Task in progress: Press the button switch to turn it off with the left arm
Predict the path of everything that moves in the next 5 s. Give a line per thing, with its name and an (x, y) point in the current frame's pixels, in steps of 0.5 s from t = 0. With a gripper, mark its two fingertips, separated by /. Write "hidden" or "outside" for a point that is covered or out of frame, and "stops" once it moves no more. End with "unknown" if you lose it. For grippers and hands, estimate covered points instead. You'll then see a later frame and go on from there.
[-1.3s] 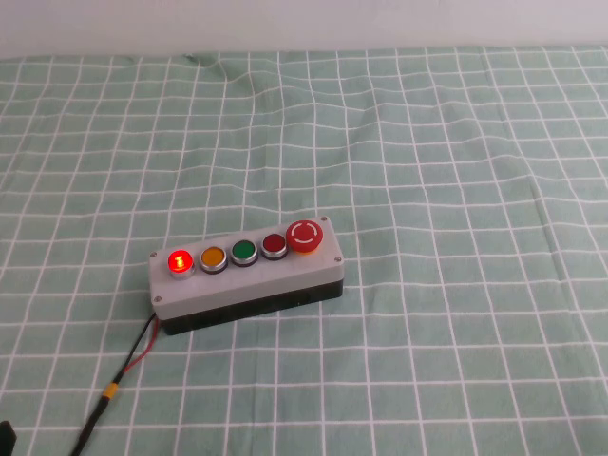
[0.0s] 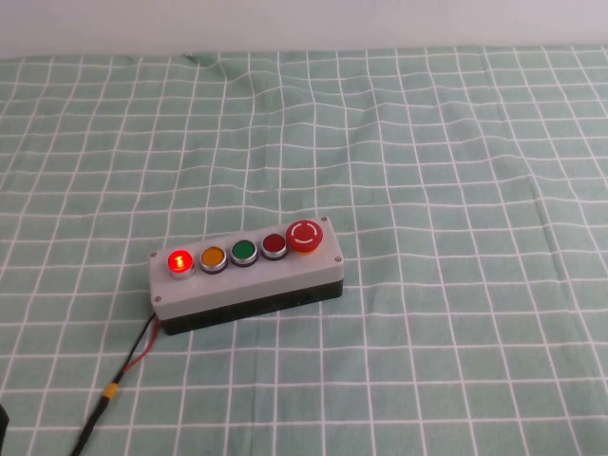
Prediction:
robot's left gripper: outside outside outside outside outside (111, 202)/(111, 202) (176, 246)/(176, 246) (174, 246)/(174, 246) (57, 97)/(57, 97) outside outside

